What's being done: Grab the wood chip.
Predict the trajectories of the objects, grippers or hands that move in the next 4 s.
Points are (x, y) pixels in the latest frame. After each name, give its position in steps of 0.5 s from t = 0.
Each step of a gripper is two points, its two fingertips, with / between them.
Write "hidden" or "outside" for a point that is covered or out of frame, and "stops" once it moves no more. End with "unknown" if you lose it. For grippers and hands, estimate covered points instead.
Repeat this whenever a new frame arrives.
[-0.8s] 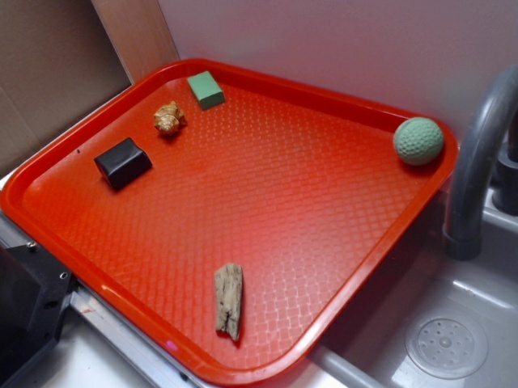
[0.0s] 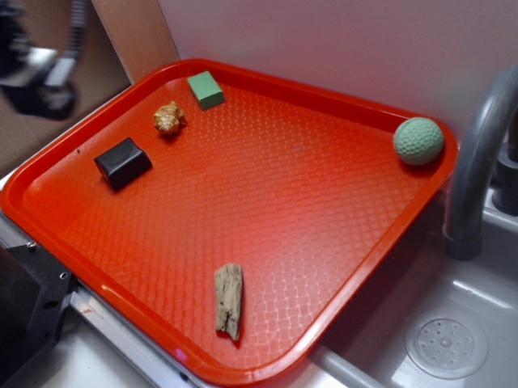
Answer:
wood chip: (229, 300) (229, 300) (229, 300) (229, 300) (229, 300) (218, 300) (206, 300) (153, 178) (121, 104)
robot's right gripper: outside/(59, 102) (66, 114)/(122, 117) (104, 146)/(165, 155) (159, 251)/(222, 275) (202, 291)/(261, 317) (224, 305)/(283, 333) (214, 290)/(246, 305) (161, 187)/(188, 200) (123, 68)/(148, 76)

